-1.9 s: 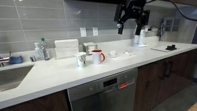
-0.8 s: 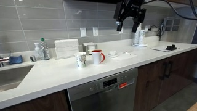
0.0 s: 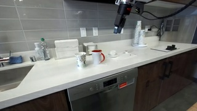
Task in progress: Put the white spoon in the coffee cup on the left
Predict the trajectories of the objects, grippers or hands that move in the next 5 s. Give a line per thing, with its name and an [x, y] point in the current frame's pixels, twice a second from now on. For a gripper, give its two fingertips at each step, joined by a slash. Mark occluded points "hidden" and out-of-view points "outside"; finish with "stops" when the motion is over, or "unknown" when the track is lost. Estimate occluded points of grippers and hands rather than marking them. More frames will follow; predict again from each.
white plastic spoon: [95, 50] [95, 50] [95, 50] [95, 50] [95, 50] [95, 50] [95, 50] [95, 50] [95, 49] [95, 47] [95, 42]
gripper: [119, 33]/[116, 34] [115, 35]/[114, 36] [115, 35]/[114, 36] [111, 38]/[112, 39] [107, 42]/[109, 45] [106, 45]/[108, 47] [103, 47]/[106, 49] [102, 49]/[105, 51] [102, 50]/[103, 51] [103, 48]/[103, 48] [105, 41]/[105, 41]

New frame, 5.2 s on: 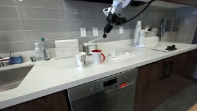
white plastic spoon: [95, 40] [90, 39] [86, 43] [83, 47] [83, 50] [82, 53] [82, 57] [81, 59] stops
gripper: [104, 38]/[105, 38] [99, 34]/[100, 34] [92, 37]/[92, 37] [91, 41]/[90, 41] [89, 43]/[89, 43] [87, 46]/[87, 47] [87, 50]/[86, 50] [87, 43]/[82, 44] [87, 34]/[78, 34] [95, 29]/[85, 29] [104, 26]/[94, 26]

